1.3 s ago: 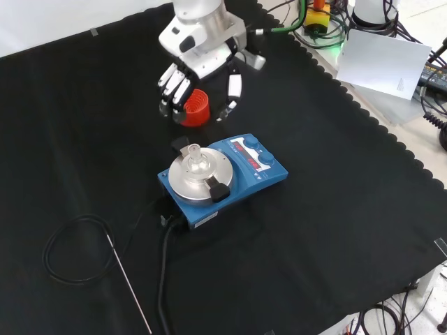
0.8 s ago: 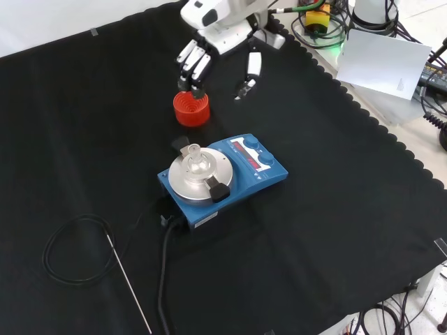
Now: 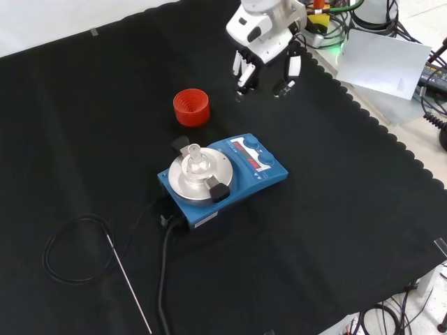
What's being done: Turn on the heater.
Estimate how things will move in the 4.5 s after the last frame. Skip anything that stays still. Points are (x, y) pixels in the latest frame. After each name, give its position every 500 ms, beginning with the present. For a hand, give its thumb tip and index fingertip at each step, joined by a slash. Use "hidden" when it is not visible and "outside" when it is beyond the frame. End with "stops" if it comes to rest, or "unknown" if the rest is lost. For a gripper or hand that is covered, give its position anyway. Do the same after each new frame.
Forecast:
white five-fingered robot hand: (277, 96)/(239, 99) (282, 101)/(249, 111) (288, 110)/(255, 128) (296, 118)/(262, 142) (298, 124)/(265, 150) (297, 126)/(264, 153) (295, 127)/(262, 154) stops

